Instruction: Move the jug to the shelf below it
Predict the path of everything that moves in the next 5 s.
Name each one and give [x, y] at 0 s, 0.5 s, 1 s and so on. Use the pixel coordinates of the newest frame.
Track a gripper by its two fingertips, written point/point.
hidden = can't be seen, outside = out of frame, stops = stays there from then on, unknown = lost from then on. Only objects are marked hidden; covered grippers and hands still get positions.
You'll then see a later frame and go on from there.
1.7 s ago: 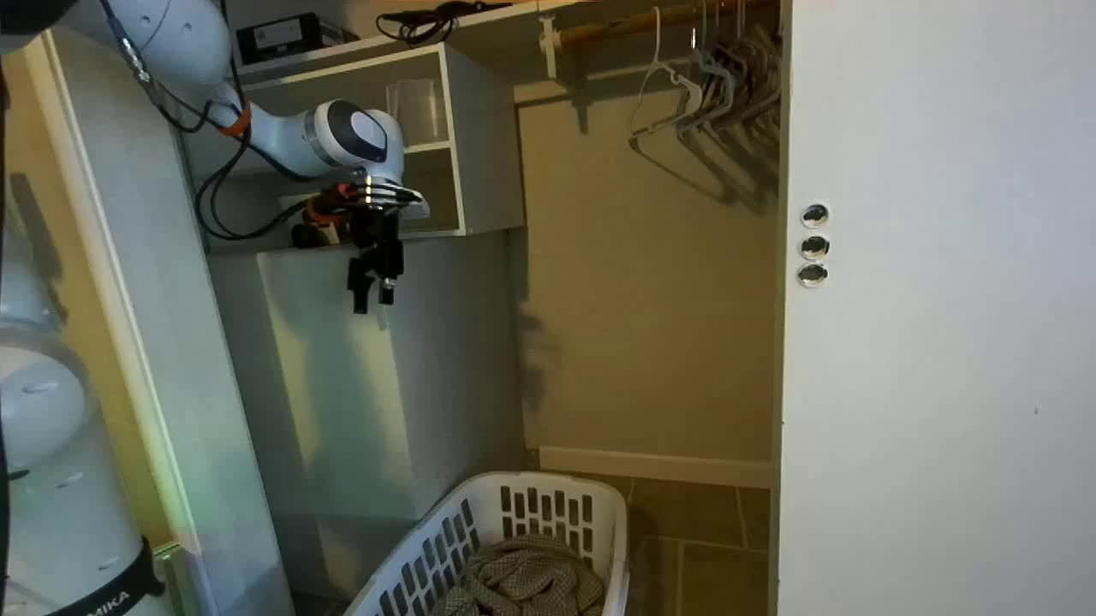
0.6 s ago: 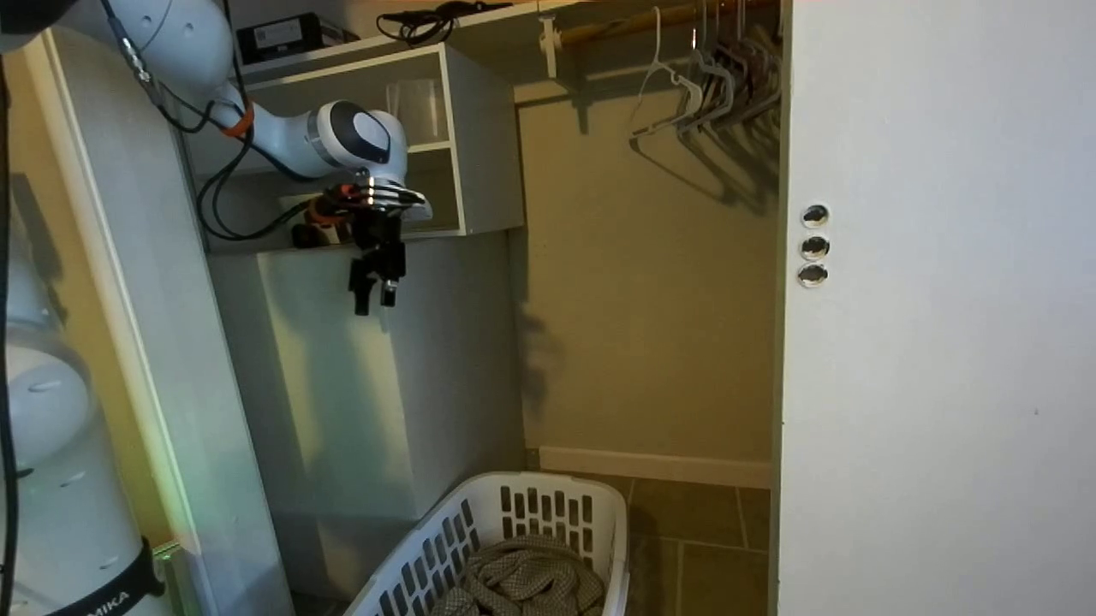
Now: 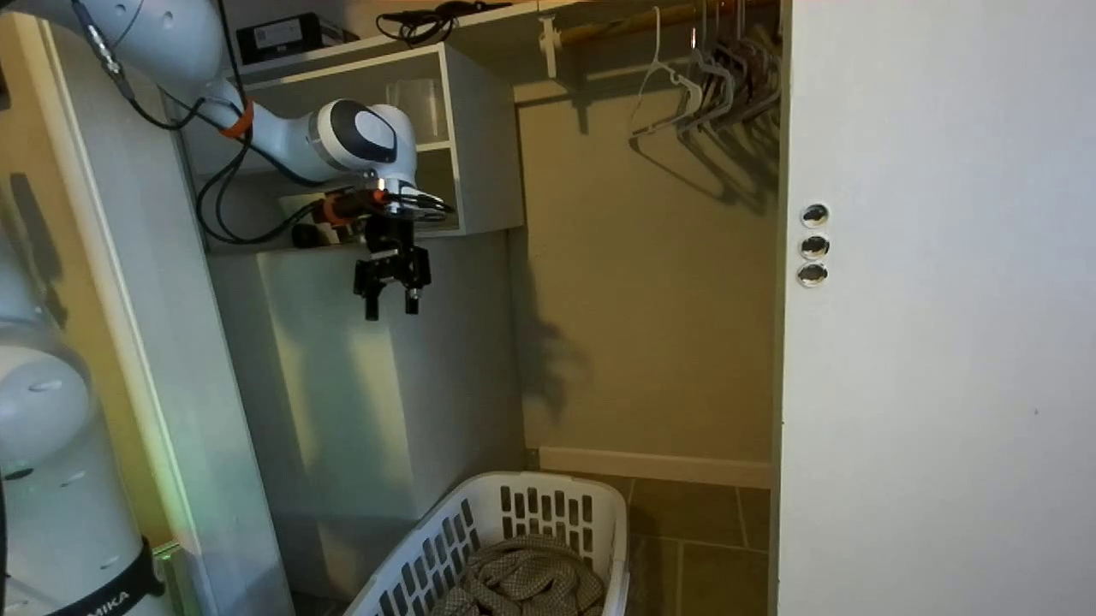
gripper: [411, 312]/[376, 319] [435, 286]/[392, 294] [415, 251]/[370, 255] [388, 211]/[346, 207] [390, 200]/[349, 194] [406, 167]/[366, 163] [395, 138]/[355, 137] [400, 114]/[360, 113] [403, 107]/[366, 106] [399, 109]/[382, 109] [402, 110]/[380, 109]

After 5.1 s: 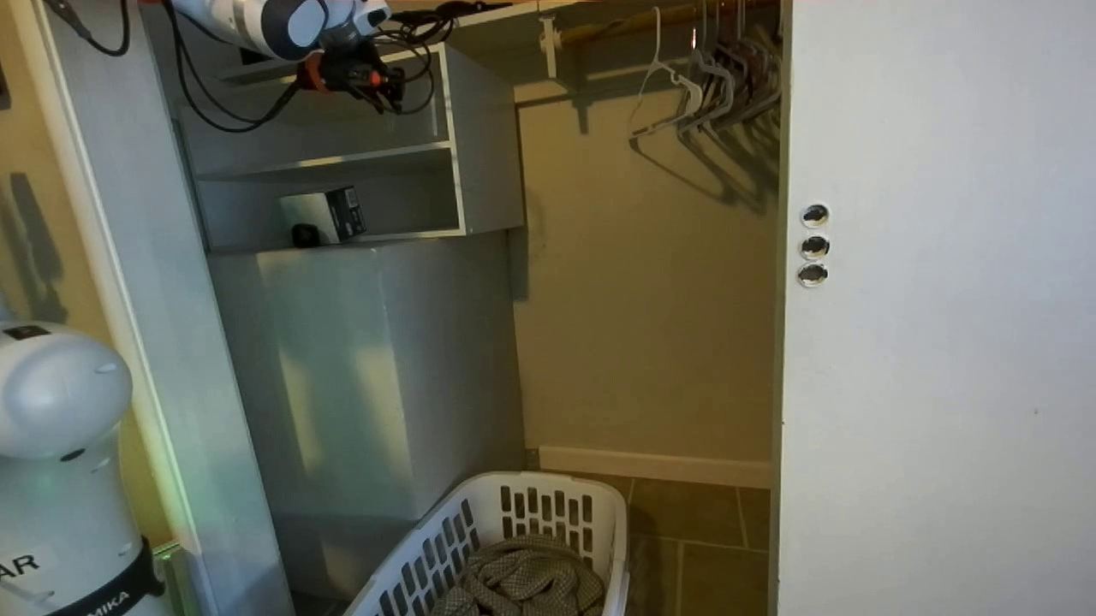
gripper: [400, 111]/[383, 110] [395, 112]/[385, 111] [391, 112]/[381, 111] [399, 109]/[384, 109] [409, 104]/[374, 105] [403, 102]/[364, 101] [402, 105]/[381, 105] [399, 106]/[389, 106] [400, 102]/[388, 103] [389, 102]/[377, 102] [379, 93]/[366, 94]

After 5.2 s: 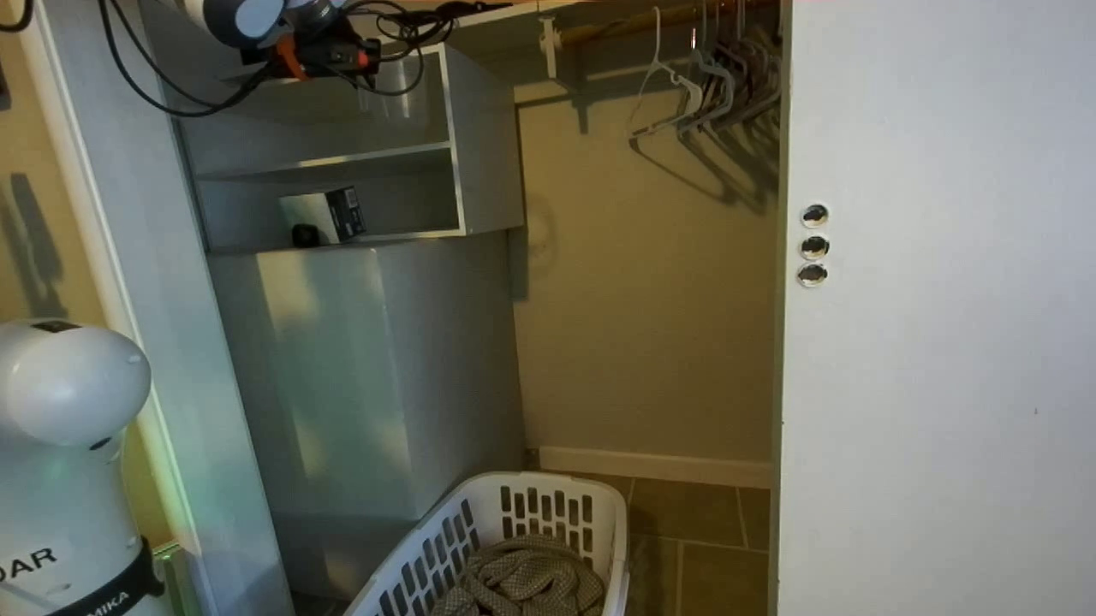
clear plastic jug: [396, 99] [384, 99] [366, 135] [366, 163] [381, 175] [390, 184] [397, 190] [405, 194] [412, 198] stops
gripper: [373, 83]/[359, 84] [360, 85]/[347, 85] [341, 114]/[326, 113] [344, 148]/[330, 146] [362, 164]/[348, 162] [371, 171]/[357, 170] [383, 175]/[370, 174] [392, 181]/[380, 180] [400, 187]/[388, 186] [403, 190]/[391, 189] [413, 196]/[384, 192]

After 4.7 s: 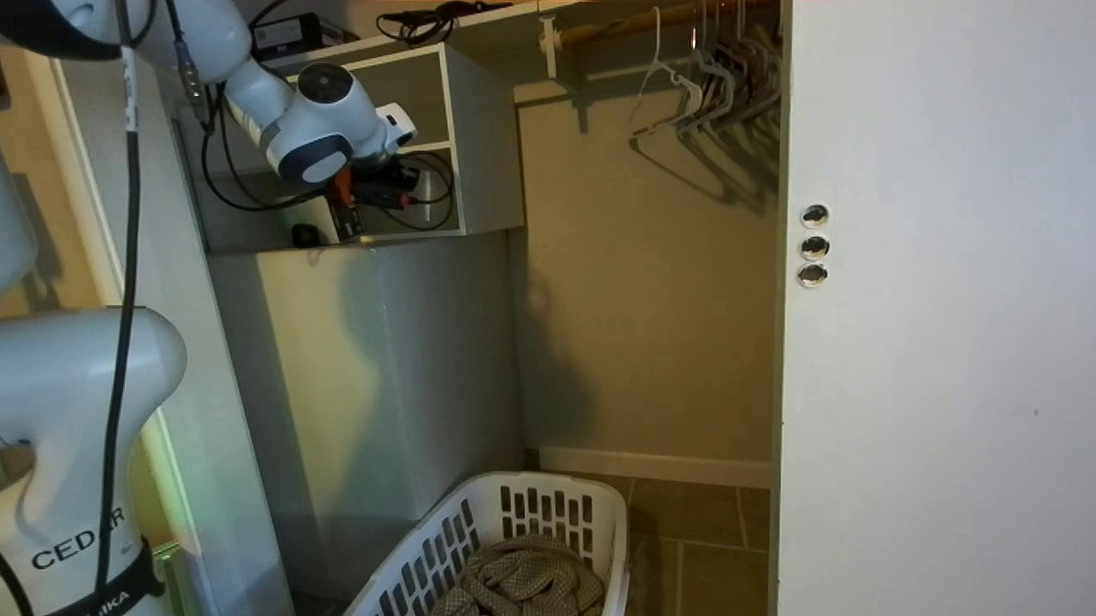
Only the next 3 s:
gripper: [405, 192]/[390, 190] [415, 197]/[381, 192] [413, 195]/[373, 190] [415, 192]/[374, 189] [401, 182]/[358, 183] [369, 169]/[321, 170] [346, 138]/[297, 140]

